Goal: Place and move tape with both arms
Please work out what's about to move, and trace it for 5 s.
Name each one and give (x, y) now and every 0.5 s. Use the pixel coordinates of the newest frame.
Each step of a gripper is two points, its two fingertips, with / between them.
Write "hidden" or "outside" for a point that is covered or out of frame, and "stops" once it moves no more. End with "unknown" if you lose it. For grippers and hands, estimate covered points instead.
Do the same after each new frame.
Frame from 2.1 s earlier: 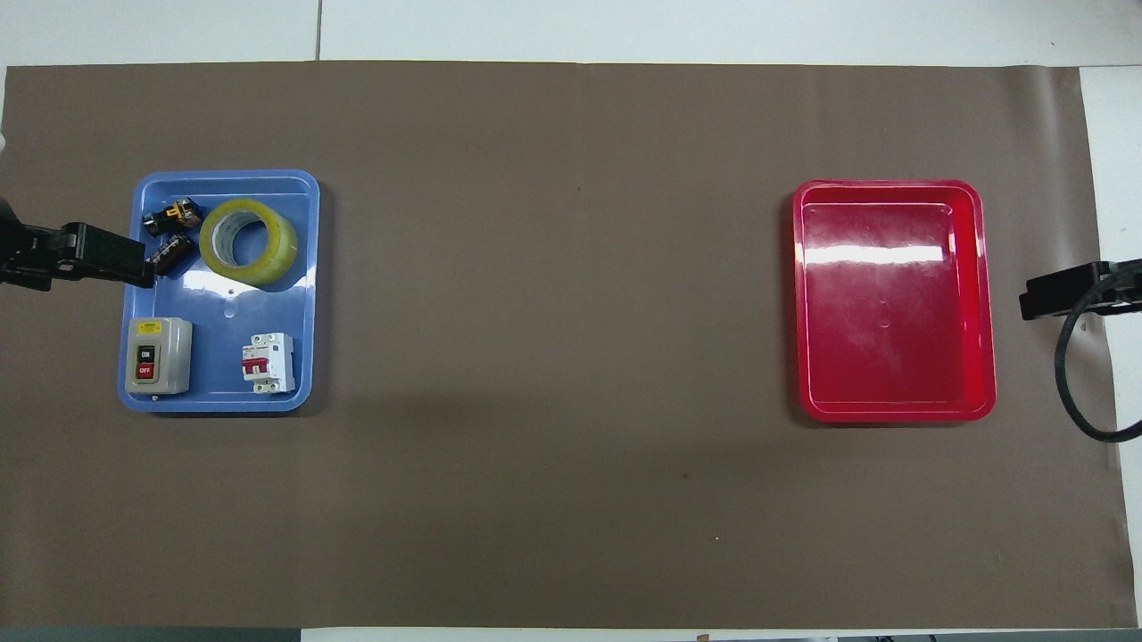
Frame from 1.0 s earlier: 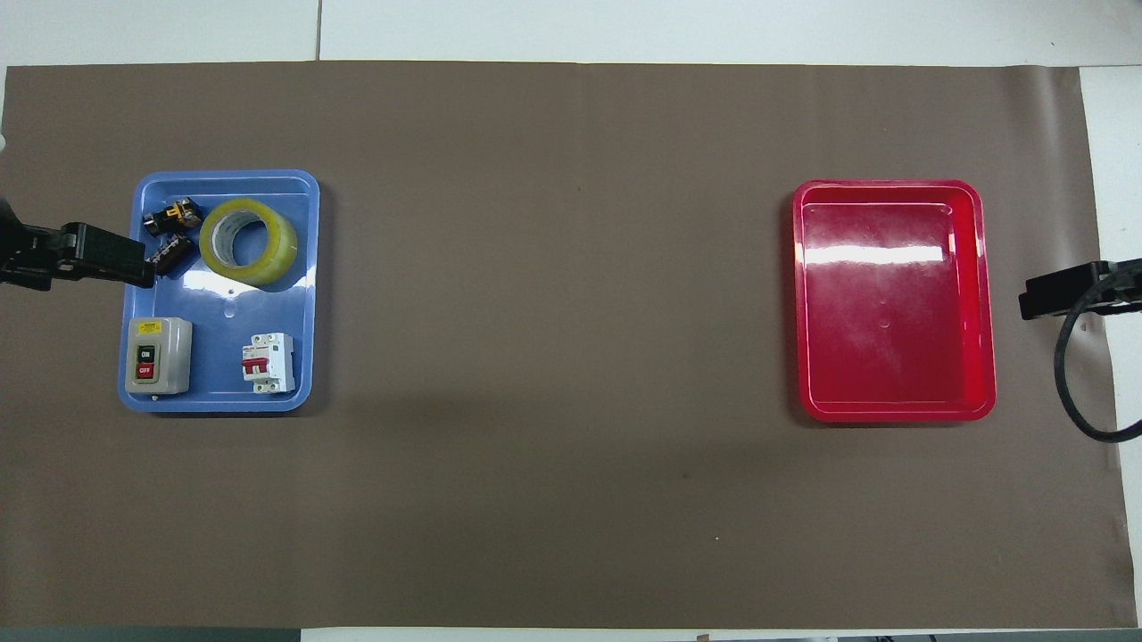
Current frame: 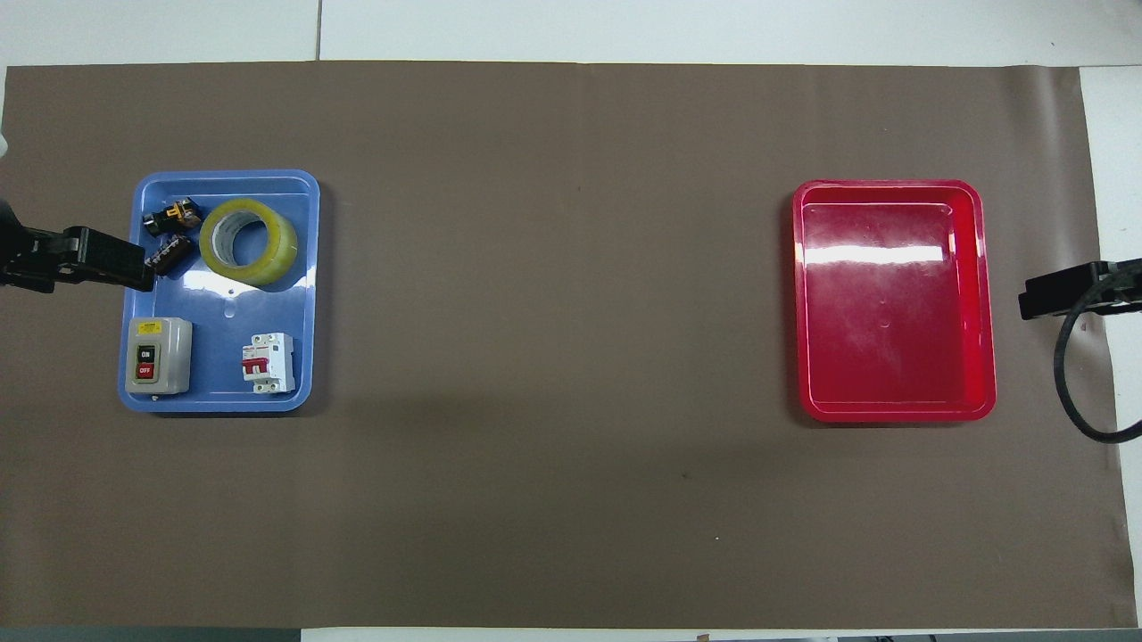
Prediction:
yellow tape roll: (248, 243) (248, 243) (248, 243) (248, 243) (248, 243) (248, 241) (248, 229) (257, 199) (460, 241) (584, 287) (611, 305)
robot's left gripper: (142, 277)/(46, 280) (144, 240)/(51, 244) (187, 195)/(108, 200) (216, 200)/(150, 207) (238, 231)/(176, 239) (238, 240)/(192, 246) (213, 233)/(199, 235) (223, 202)/(207, 204) (430, 243)/(414, 247) (574, 295)/(560, 300) (585, 312)/(571, 317)

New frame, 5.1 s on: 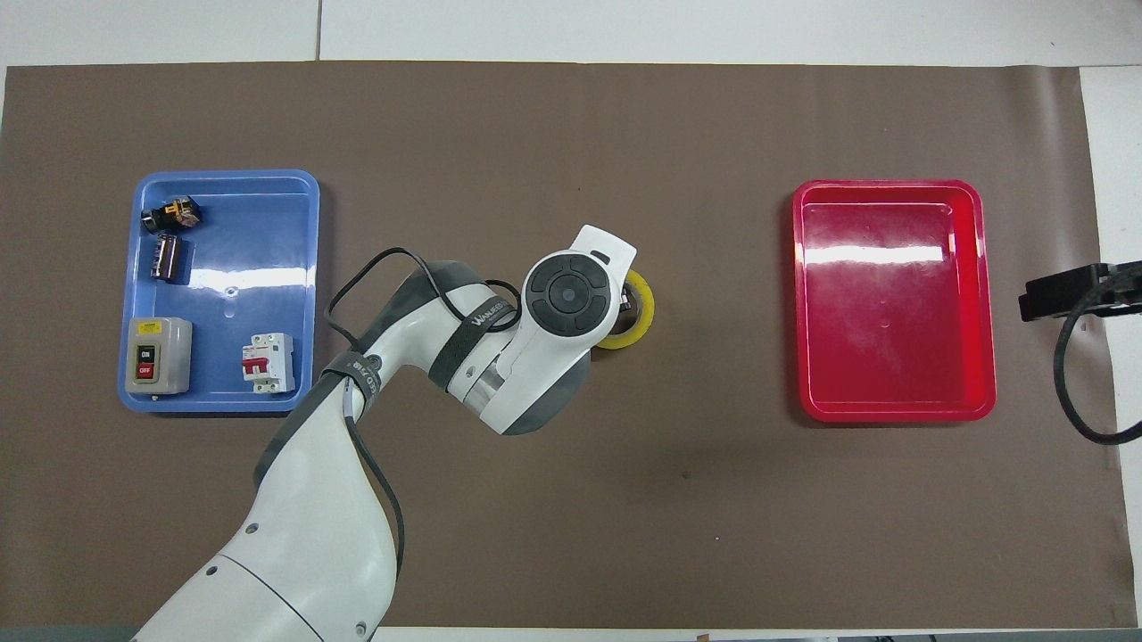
yellow tape roll: (612, 307) (612, 307) (612, 307) (612, 307) (612, 307) (612, 307) (612, 307) (622, 290) (692, 253) (854, 232) (904, 280)
robot's left gripper: (586, 312)/(571, 317) (576, 262)/(517, 284) (411, 228)/(337, 248) (250, 222)/(165, 240) (165, 241)/(71, 251) (162, 265)/(67, 270) stops
robot's right gripper: (1140, 300)/(1031, 307) (1124, 300)/(1016, 307) (960, 274)/(866, 283) (723, 267)/(649, 278) (681, 291)/(617, 305) (666, 291)/(606, 307) (660, 292)/(617, 304) (647, 296)/(633, 299) (724, 237)/(707, 239) (907, 218)/(890, 222) (937, 276)/(922, 280)

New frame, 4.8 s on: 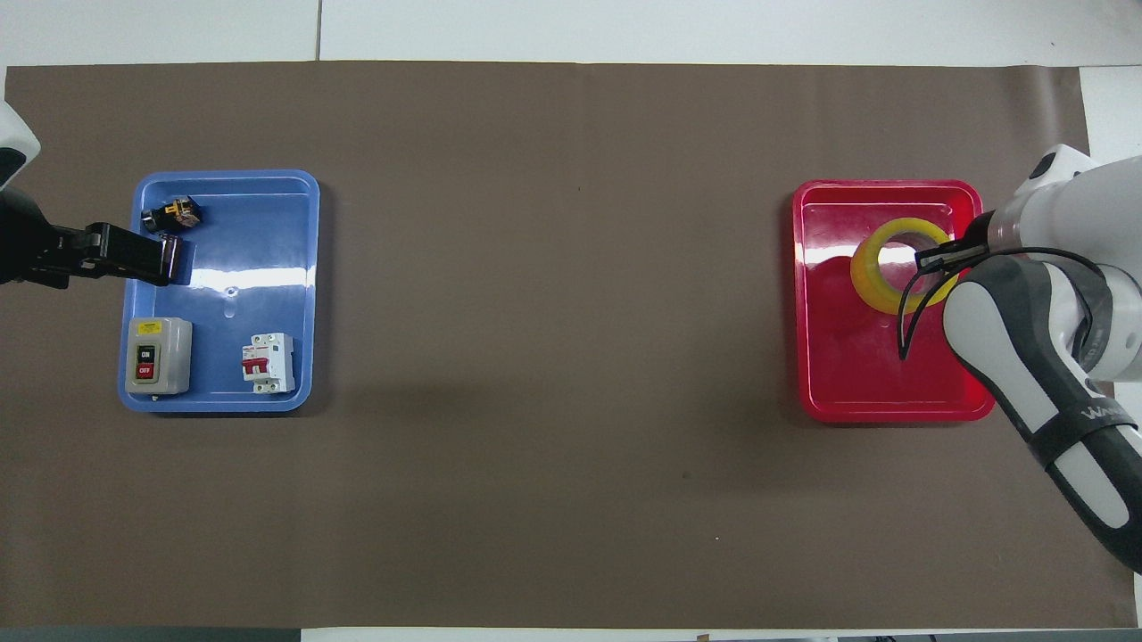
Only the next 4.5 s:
yellow tape roll: (905, 266) (901, 296) (893, 302) stops
robot's right gripper: (939, 255)/(923, 258) (936, 286)/(922, 289) (926, 290)/(912, 294) (924, 292)/(905, 297) (995, 229)/(922, 239) (1092, 238)/(994, 229) outside/(1060, 253) outside/(1055, 263) outside/(1050, 265) outside/(1039, 267)

